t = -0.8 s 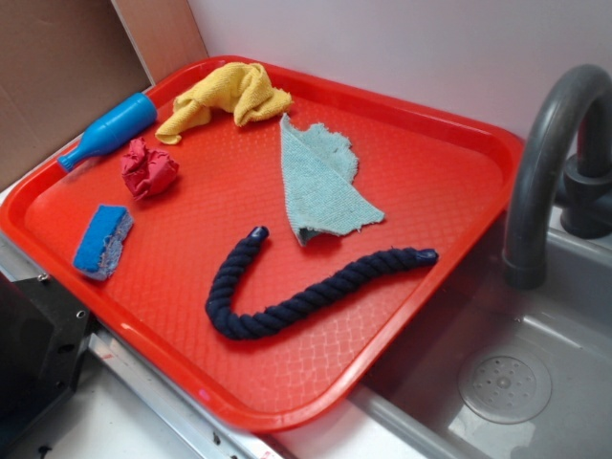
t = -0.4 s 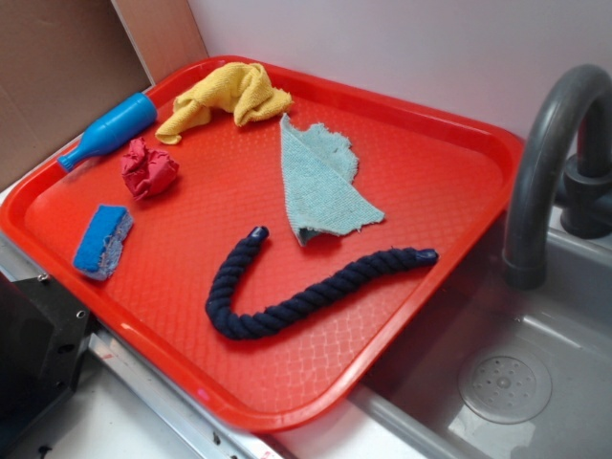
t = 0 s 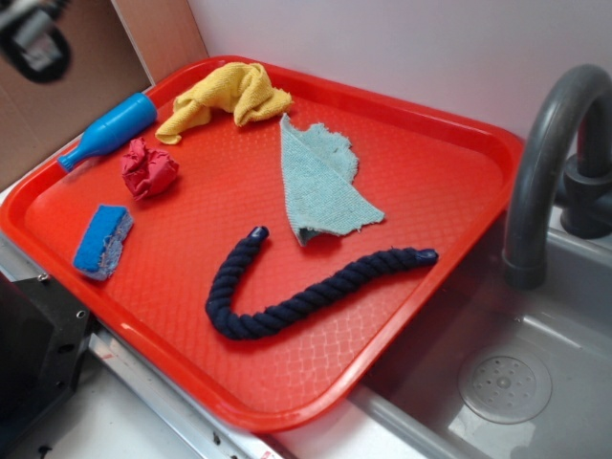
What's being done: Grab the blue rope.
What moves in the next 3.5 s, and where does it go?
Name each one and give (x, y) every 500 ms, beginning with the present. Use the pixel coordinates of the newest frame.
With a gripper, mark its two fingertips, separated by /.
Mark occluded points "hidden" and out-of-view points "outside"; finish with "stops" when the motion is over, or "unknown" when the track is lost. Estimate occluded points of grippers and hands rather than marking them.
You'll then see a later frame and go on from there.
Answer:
dark blue rope: (298, 304) (298, 304) (298, 304) (298, 304) (298, 304) (294, 303) (270, 297) (239, 201)
robot's right gripper: (20, 42)/(55, 75) (184, 111)/(202, 166) (274, 206)/(289, 268) (303, 273)/(309, 339) (314, 284)/(322, 349) (330, 304)/(335, 360) (298, 297)/(302, 326) (233, 172)/(246, 190)

